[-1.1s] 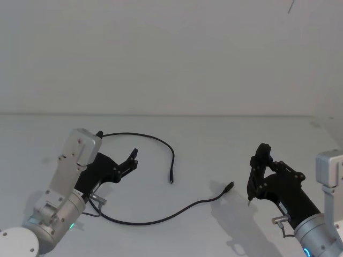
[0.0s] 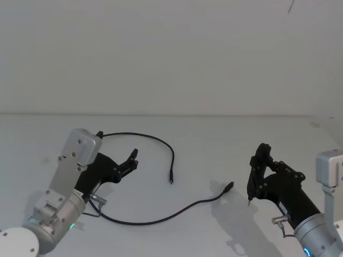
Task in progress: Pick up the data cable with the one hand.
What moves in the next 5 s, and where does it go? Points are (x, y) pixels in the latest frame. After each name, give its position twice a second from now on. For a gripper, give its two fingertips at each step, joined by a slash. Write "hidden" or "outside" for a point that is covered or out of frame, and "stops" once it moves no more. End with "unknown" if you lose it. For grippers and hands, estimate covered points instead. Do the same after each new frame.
black data cable: (140, 179) (140, 179) (140, 179) (140, 179) (140, 179) (140, 179) (140, 179) (140, 179) (140, 177) (139, 175) (138, 173)
black test pen: (257, 172) (257, 172) (257, 172) (257, 172) (257, 172) (257, 172) (257, 172) (257, 172) (257, 163) (257, 154) (258, 145)
robot's left gripper: (103, 131)/(137, 149) (113, 136)/(144, 158) (130, 149)/(156, 176) (153, 168)/(174, 197) (174, 178)/(195, 202) (182, 183)/(204, 205) (187, 185)/(205, 207) (192, 191)/(201, 202) (195, 196)/(196, 197) (195, 195)/(196, 196) (195, 184)/(196, 186)
robot's right gripper: (254, 156)/(265, 154) (255, 156)/(265, 154) (255, 156)/(265, 154) (254, 156)/(265, 154) (254, 156)/(265, 154) (254, 156)/(265, 154) (254, 156)/(265, 154) (254, 156)/(265, 154) (254, 156)/(265, 154) (255, 156)/(265, 153) (255, 129)/(266, 126)

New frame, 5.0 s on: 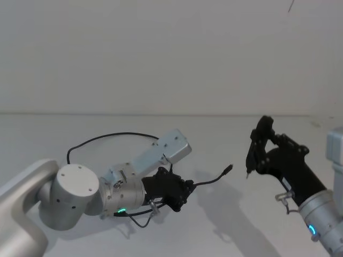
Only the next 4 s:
black data cable: (138, 173) (138, 170) (139, 167) (139, 165) stops
black test pen: (258, 145) (264, 128) (270, 111) (274, 97) (269, 99) (264, 100) (261, 99) stops
robot's left gripper: (195, 184)/(196, 186) (193, 169)/(195, 171) (193, 165)/(194, 167) stops
robot's right gripper: (255, 129)/(266, 126) (257, 102)/(268, 99) (272, 86)/(282, 83) (273, 81)/(283, 78) (267, 83)/(277, 81) (262, 85)/(272, 82) (259, 85)/(268, 82) (257, 86)/(266, 83) (257, 86)/(266, 83)

